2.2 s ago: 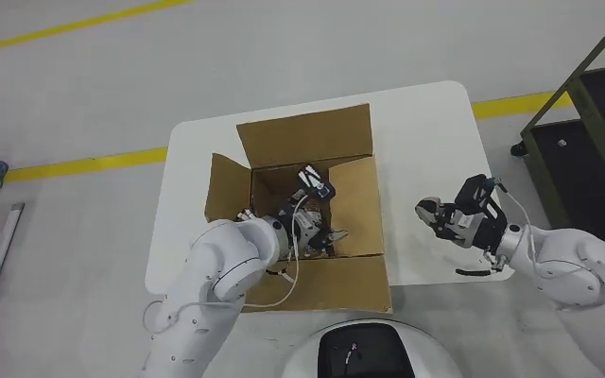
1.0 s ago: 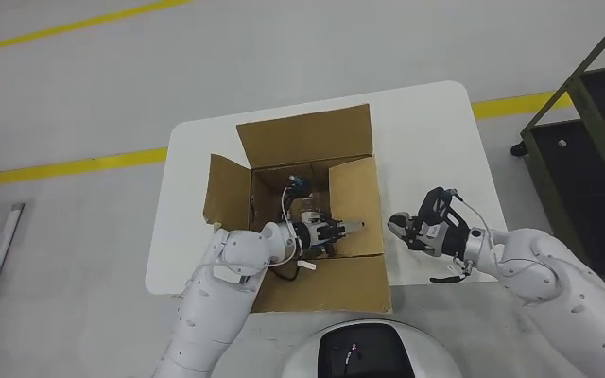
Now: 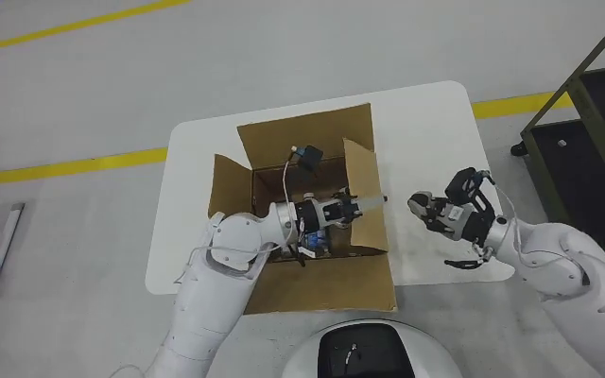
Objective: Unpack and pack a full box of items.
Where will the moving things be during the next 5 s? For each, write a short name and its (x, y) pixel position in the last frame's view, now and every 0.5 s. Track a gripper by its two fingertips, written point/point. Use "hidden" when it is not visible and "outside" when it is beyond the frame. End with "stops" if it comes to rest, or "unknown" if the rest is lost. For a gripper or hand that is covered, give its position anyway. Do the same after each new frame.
cardboard box: (318, 209) (318, 209) (318, 209) (316, 210) (319, 210) (322, 209) (322, 209) (321, 209) (320, 209) (326, 207) (337, 204)
clear bottle with blue label: (314, 225) (314, 225) (314, 225) (312, 225) (316, 225) (319, 224) (318, 224) (318, 224) (318, 224) (318, 210) (294, 180)
robot's left gripper: (360, 198)/(386, 200) (415, 214)/(450, 231) (416, 220)/(454, 236) (414, 220)/(452, 237) (347, 191)/(393, 213) (308, 193)/(359, 222) (301, 207)/(353, 228) (293, 219)/(343, 234) (296, 223)/(335, 234) (309, 217)/(336, 223) (292, 187)/(322, 191)
robot's right gripper: (407, 202)/(407, 202) (478, 188)/(494, 181) (457, 183)/(460, 176) (422, 182)/(423, 182) (428, 181)/(428, 181) (434, 180)/(434, 180) (430, 180)/(430, 180) (429, 180)/(429, 180) (428, 181)/(429, 181) (430, 180)/(430, 180) (447, 167)/(448, 167)

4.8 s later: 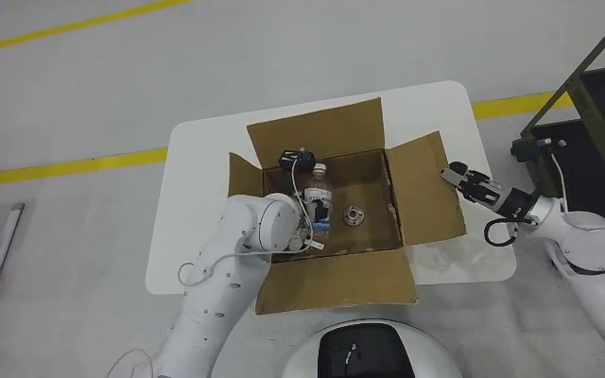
cardboard box: (330, 206) (347, 202) (353, 201) stops
clear bottle with blue label: (319, 199) (257, 152) (200, 159) (210, 200) (214, 201) (216, 229) (216, 244) stops
small white spray bottle: (295, 231) (306, 228) (314, 226) stops
round metal flange: (354, 216) (367, 212) (372, 211) stops
robot's left gripper: (303, 203)/(332, 208) (243, 158)/(275, 160) (184, 161)/(219, 161) (192, 203)/(224, 204) (196, 204)/(227, 205) (202, 229)/(230, 233) (196, 243)/(223, 247) (188, 244)/(234, 251) (174, 206)/(233, 209) (215, 138)/(278, 159) (227, 164)/(283, 197)
robot's right gripper: (440, 171)/(440, 171) (459, 164)/(459, 164) (468, 166)/(468, 166) (480, 163)/(493, 150) (450, 162)/(471, 118) (402, 171)/(402, 171) (408, 172)/(409, 172) (406, 173)/(406, 172) (408, 174)/(408, 173) (409, 178)/(409, 178) (411, 181)/(411, 181)

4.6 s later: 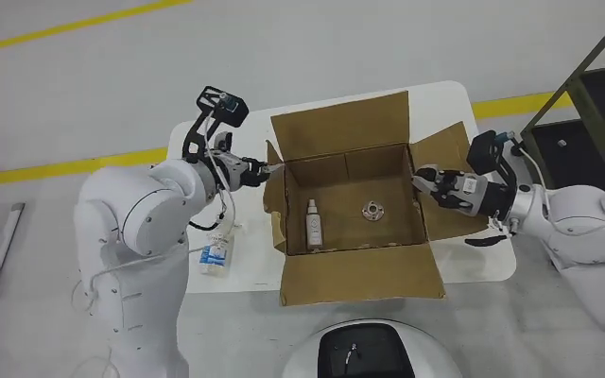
robot's left gripper: (226, 143)/(287, 171) (222, 167)/(277, 199) (212, 177)/(267, 207) (201, 160)/(263, 176) (201, 160)/(263, 176) (201, 160)/(263, 176) (166, 146)/(230, 158) (154, 146)/(217, 159) stops
robot's right gripper: (410, 179)/(411, 179) (411, 184)/(411, 184) (412, 191)/(412, 190) (400, 173)/(400, 173) (398, 174)/(398, 174) (368, 197)/(369, 197) (356, 203)/(356, 203) (338, 212)/(339, 212) (336, 211)/(337, 210) (333, 206)/(334, 206) (330, 205)/(332, 205)

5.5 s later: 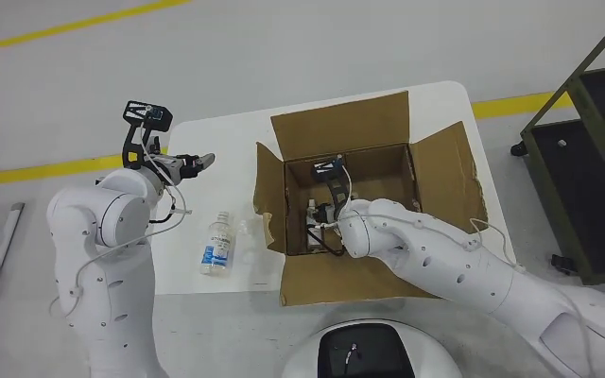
small white spray bottle: (314, 226) (314, 226) (314, 226) (314, 226) (314, 226) (313, 226) (312, 226) (311, 227) (315, 222) (325, 210) (333, 200)
robot's right gripper: (305, 213)/(356, 202) (302, 212)/(352, 207) (300, 203)/(344, 204) (298, 206)/(343, 205) (296, 214)/(340, 213) (303, 220)/(323, 220) (300, 225)/(322, 224) (301, 228)/(322, 226) (307, 228)/(319, 227) (313, 207)/(324, 206) (327, 205)/(338, 202)

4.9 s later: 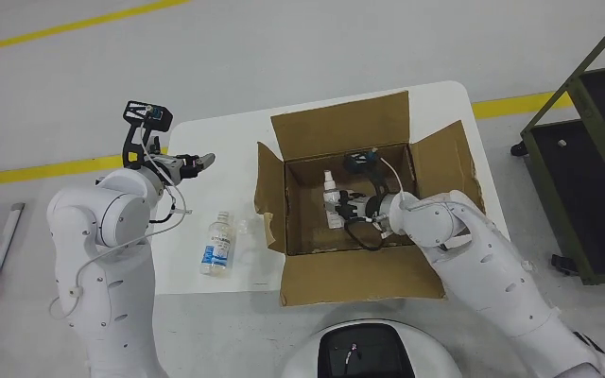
small white spray bottle: (333, 200) (333, 199) (341, 183) (391, 160) (418, 152) (510, 154) (518, 232) (478, 243) (461, 242) (457, 242) (456, 243)
robot's right gripper: (326, 205)/(337, 203) (327, 205)/(337, 202) (334, 190)/(345, 185) (384, 167)/(393, 162) (398, 152)/(408, 147) (515, 154)/(530, 149) (510, 235)/(525, 233) (471, 243)/(486, 243) (459, 241)/(474, 241) (454, 237)/(481, 236) (572, 150)/(572, 150)

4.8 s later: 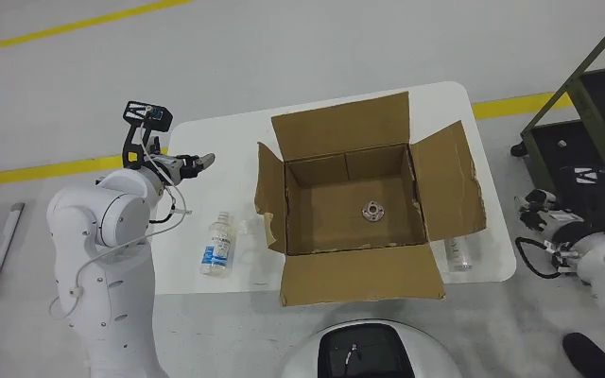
robot's right gripper: (511, 198)/(530, 199) (503, 123)/(504, 122) (389, 186)/(389, 186) (384, 204)/(385, 203) (364, 221)/(403, 180) (347, 224)/(381, 178) (347, 230)/(379, 184) (350, 230)/(384, 187) (367, 229)/(391, 183) (370, 219)/(378, 198) (368, 221)/(376, 199)

